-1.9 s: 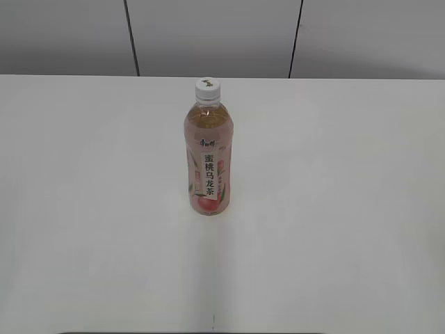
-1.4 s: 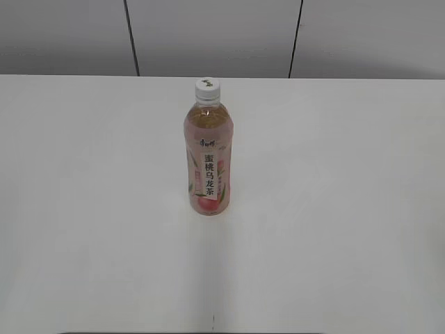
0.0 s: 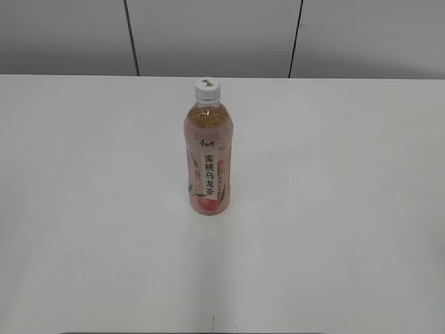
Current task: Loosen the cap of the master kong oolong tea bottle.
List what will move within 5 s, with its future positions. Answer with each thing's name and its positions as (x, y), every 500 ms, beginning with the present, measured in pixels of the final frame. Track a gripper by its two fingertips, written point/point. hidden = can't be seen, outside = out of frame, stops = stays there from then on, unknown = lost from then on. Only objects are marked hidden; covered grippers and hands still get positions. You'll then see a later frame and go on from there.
robot's left gripper: outside outside outside outside/(13, 129) (80, 132)/(116, 149) (139, 168)/(166, 193) (166, 160)/(190, 186) (189, 157)/(214, 180) (196, 145)/(223, 164) (207, 128)/(234, 147) (212, 133)/(233, 147)

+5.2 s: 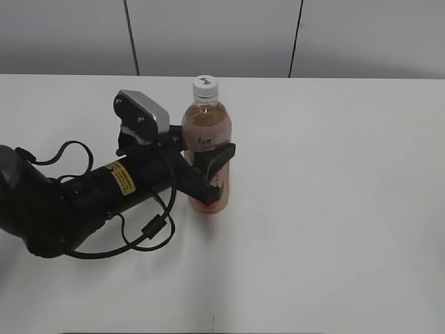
peach oolong tea bottle: (207, 153) (211, 156) (214, 163) (213, 166) (213, 165) (213, 165) (213, 164) stops
white bottle cap: (205, 86) (210, 90) (225, 97) (229, 100) (232, 105) (235, 108) (236, 109) (237, 111) stops
robot's left gripper: (214, 134)/(232, 147) (220, 138)/(238, 152) (223, 142)/(240, 159) (224, 146)/(240, 164) (224, 147)/(239, 167) (224, 146)/(238, 168) (224, 146)/(238, 168) (221, 146)/(235, 168) stops
robot's right gripper: outside outside outside (437, 156)/outside (317, 120)/(342, 127) (249, 79)/(287, 114) (226, 89)/(259, 121) (230, 90)/(261, 118) (229, 95)/(261, 120) (223, 102)/(254, 125) (225, 107)/(247, 124)

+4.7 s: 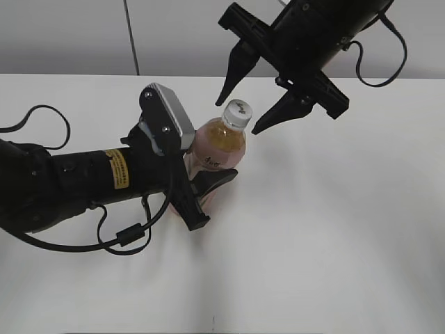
white bottle cap: (237, 113) (238, 113) (240, 115) (236, 113) (231, 111) (227, 109) (225, 111) (227, 112) (232, 109) stops
robot's right gripper: (222, 105)/(251, 128) (226, 108)/(246, 123) (228, 114)/(248, 121) (253, 125)/(262, 115) (234, 114)/(236, 99) (231, 118)/(222, 99) (230, 124)/(211, 108) (236, 119)/(215, 107) (243, 109)/(221, 100) (245, 111)/(223, 105) (246, 113)/(221, 105)

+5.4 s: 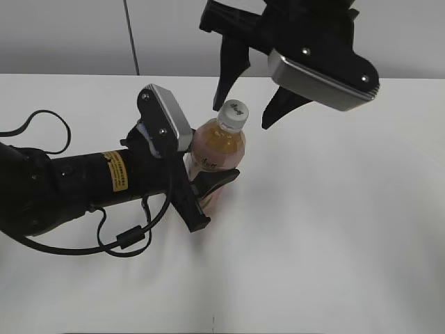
peach oolong tea bottle: (210, 164) (210, 164) (209, 162) (208, 160) (207, 159) (206, 156) stops
white bottle cap: (233, 113) (233, 113) (232, 112) (230, 110) (227, 107) (225, 105) (225, 103) (225, 103) (225, 103) (221, 98) (225, 85)
robot's left gripper: (224, 144)/(238, 167) (224, 144)/(237, 168) (223, 142)/(237, 164) (224, 134)/(239, 156) (219, 142)/(234, 164) (216, 139)/(231, 159) stops
robot's right gripper: (257, 119)/(219, 106) (248, 84)/(218, 38) (230, 36)/(272, 33) (211, 70)/(256, 88) (207, 88)/(247, 104) (209, 89)/(245, 104) (209, 95)/(243, 109) (213, 103)/(235, 110) (221, 112)/(229, 101) (228, 110)/(215, 93) (232, 95)/(211, 82)

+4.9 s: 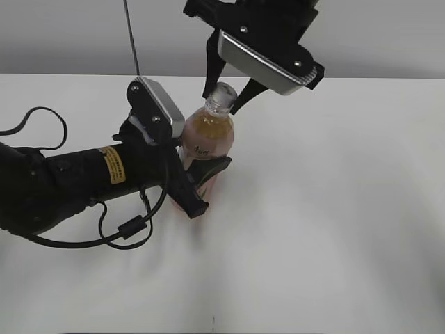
peach oolong tea bottle: (203, 153) (210, 157) (216, 137) (215, 141) (215, 152) (214, 162) (214, 167) stops
white bottle cap: (222, 96) (239, 51) (282, 31) (341, 134) (344, 162) (347, 189) (347, 199) stops
robot's left gripper: (215, 137)/(230, 157) (220, 142)/(235, 164) (224, 112)/(242, 129) (224, 132)/(241, 147) (224, 140)/(241, 155) (224, 141)/(242, 157) (207, 144)/(232, 163) (182, 175)/(208, 195) (81, 135)/(113, 138) (19, 160)/(49, 155) (7, 134)/(42, 134)
robot's right gripper: (231, 106)/(211, 93) (244, 69)/(225, 53) (273, 41)/(277, 26) (340, 158)/(352, 151) (345, 197)/(358, 191) (327, 207)/(354, 200) (324, 207)/(353, 200) (323, 190)/(352, 184) (325, 176)/(355, 170) (329, 181)/(359, 176) (354, 216)/(389, 213)

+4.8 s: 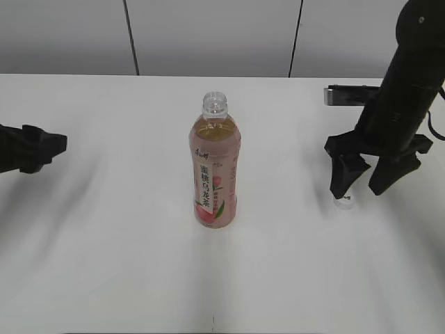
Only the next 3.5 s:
robot's left gripper: (33, 135)/(63, 139) outside/(15, 164) outside outside stops
robot's right gripper: (338, 196)/(370, 193) (381, 226)/(419, 221) outside outside stops

